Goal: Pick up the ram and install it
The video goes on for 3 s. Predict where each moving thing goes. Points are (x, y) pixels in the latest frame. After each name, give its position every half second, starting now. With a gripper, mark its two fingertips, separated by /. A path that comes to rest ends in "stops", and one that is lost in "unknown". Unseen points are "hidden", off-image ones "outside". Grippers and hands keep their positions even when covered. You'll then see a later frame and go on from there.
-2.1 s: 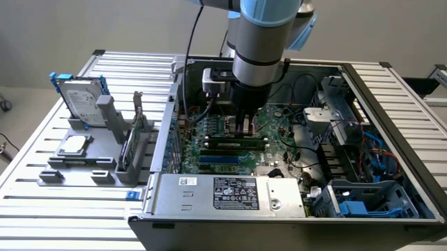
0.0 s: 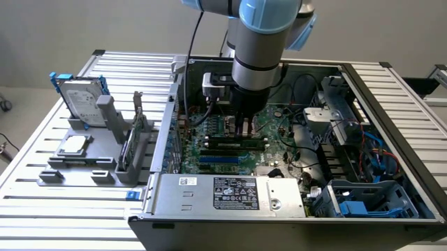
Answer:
gripper: (238, 138)/(238, 138) (238, 139)/(238, 139) (238, 137)/(238, 137) (239, 130)/(239, 130) (240, 124)/(240, 124) stops

